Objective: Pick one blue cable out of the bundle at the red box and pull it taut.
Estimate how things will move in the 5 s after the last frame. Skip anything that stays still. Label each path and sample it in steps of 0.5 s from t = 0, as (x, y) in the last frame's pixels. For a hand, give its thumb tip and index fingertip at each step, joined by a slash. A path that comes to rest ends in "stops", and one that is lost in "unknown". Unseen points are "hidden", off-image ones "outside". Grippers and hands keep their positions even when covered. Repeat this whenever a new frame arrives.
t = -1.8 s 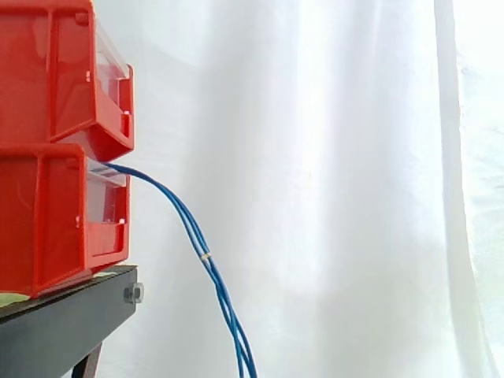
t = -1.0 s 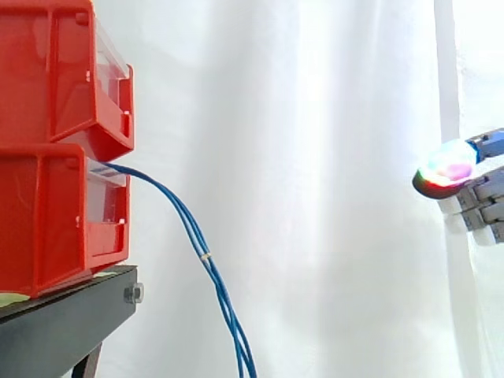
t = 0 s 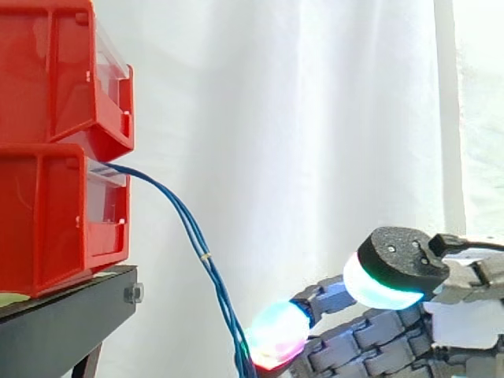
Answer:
blue cable: (200, 249) (200, 249) (200, 249) (200, 249) (200, 249) (200, 249) (202, 249) (210, 247) (213, 248) (213, 250) (217, 251)
blue cable with yellow tag: (202, 250) (202, 250) (201, 251) (201, 251) (201, 251) (201, 251) (203, 250) (211, 247) (213, 248) (214, 250) (216, 251)
blue cable: (205, 248) (205, 248) (204, 248) (204, 248) (204, 248) (204, 248) (205, 248) (212, 247) (214, 248) (215, 250) (217, 251)
robot hand: (356, 283)/(260, 351) (310, 268)/(197, 331) (263, 253)/(155, 318) (245, 244)/(149, 307) (246, 249)/(167, 307) (243, 258)/(175, 310) (224, 242)/(146, 288) (216, 244)/(154, 287) (223, 271)/(167, 310) (234, 304)/(180, 340) (243, 327)/(193, 359)

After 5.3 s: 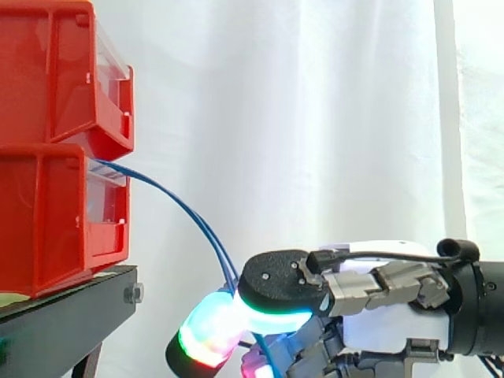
blue cable: (224, 249) (271, 254) (291, 235) (291, 227) (290, 228) (298, 222) (315, 213) (318, 210) (318, 211) (318, 211) (324, 208)
blue cable with yellow tag: (220, 252) (269, 259) (288, 234) (287, 225) (287, 228) (295, 224) (308, 211) (312, 211) (309, 219) (310, 217) (311, 210)
blue cable: (221, 251) (272, 260) (292, 239) (297, 232) (298, 236) (319, 237) (333, 219) (172, 248) (123, 258) (133, 258) (126, 260)
robot hand: (246, 315)/(198, 347) (282, 272)/(241, 313) (313, 249)/(254, 275) (298, 221)/(251, 266) (298, 222)/(255, 272) (315, 221)/(271, 266) (324, 200)/(278, 250) (318, 190)/(281, 246) (329, 211)/(282, 246) (330, 200)/(281, 246) (324, 180)/(280, 243)

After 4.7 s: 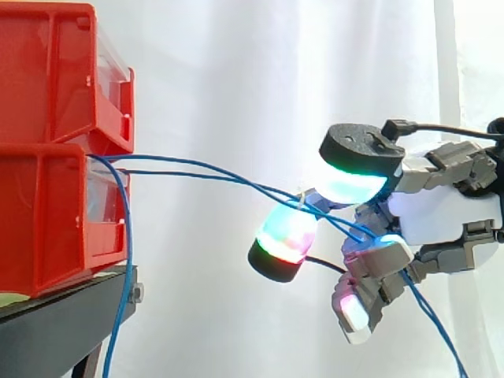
blue cable: (318, 211) (328, 205) (337, 200) (343, 193) (334, 181) (325, 168) (327, 160) (366, 167) (367, 170) (357, 165) (348, 162)
blue cable with yellow tag: (313, 212) (310, 209) (306, 207) (306, 203) (319, 192) (332, 181) (337, 171) (317, 163) (319, 167) (335, 188) (226, 237)
blue cable: (129, 260) (124, 260) (119, 260) (115, 260) (114, 260) (113, 260) (112, 260) (111, 260) (110, 260) (107, 261) (105, 261)
robot hand: (325, 184)/(280, 246) (323, 177)/(280, 240) (320, 170)/(281, 234) (320, 163)/(284, 226) (332, 160)/(294, 215) (344, 156)/(304, 203) (354, 152)/(314, 193) (358, 149)/(325, 189) (362, 155)/(329, 189) (366, 161)/(328, 185) (364, 162)/(321, 185)

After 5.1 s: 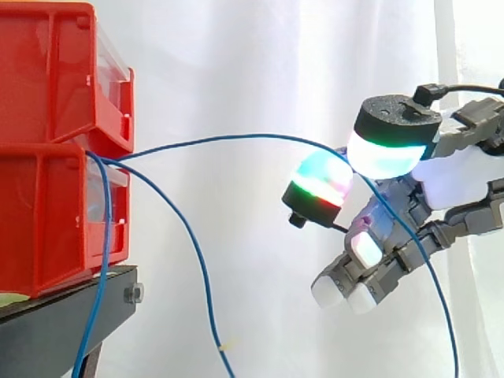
blue cable: (346, 161) (349, 161) (348, 164) (328, 161) (324, 157) (323, 155) (324, 179) (325, 197) (324, 183) (318, 154) (315, 137)
robot hand: (364, 161)/(319, 185) (364, 161)/(321, 186) (368, 163)/(326, 192) (372, 160)/(335, 200) (379, 160)/(342, 200) (384, 171)/(345, 203) (416, 219)/(375, 245) (443, 252)/(400, 278) (449, 225)/(407, 261) (454, 176)/(412, 217) (455, 159)/(414, 193)

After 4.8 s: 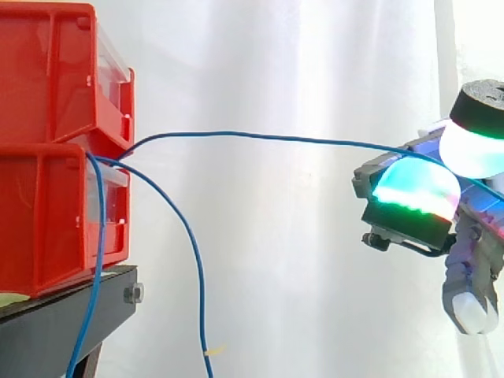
blue cable: (310, 140) (322, 133) (325, 126) (316, 125) (312, 126) (312, 128) (313, 131) (316, 130) (315, 128) (310, 130) (311, 130)
robot hand: (456, 160)/(415, 194) (453, 158)/(412, 191) (450, 150)/(408, 183) (455, 140)/(409, 176) (443, 128)/(411, 174) (438, 129)/(413, 177) (446, 141)/(414, 183) (457, 146)/(416, 186) (465, 122)/(414, 181) (461, 140)/(417, 180) (462, 143)/(418, 181)

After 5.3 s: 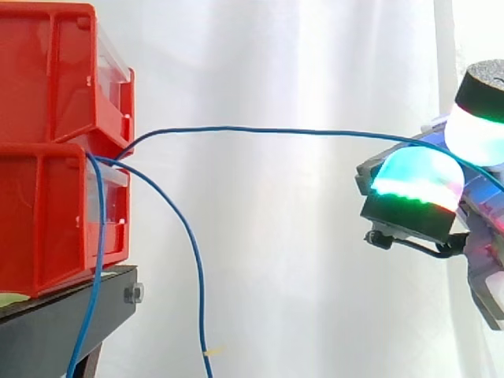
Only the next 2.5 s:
robot hand: (462, 147)/(417, 183) (465, 150)/(417, 183) (479, 135)/(430, 176) (479, 140)/(429, 177) (476, 144)/(428, 178) (475, 146)/(427, 179)

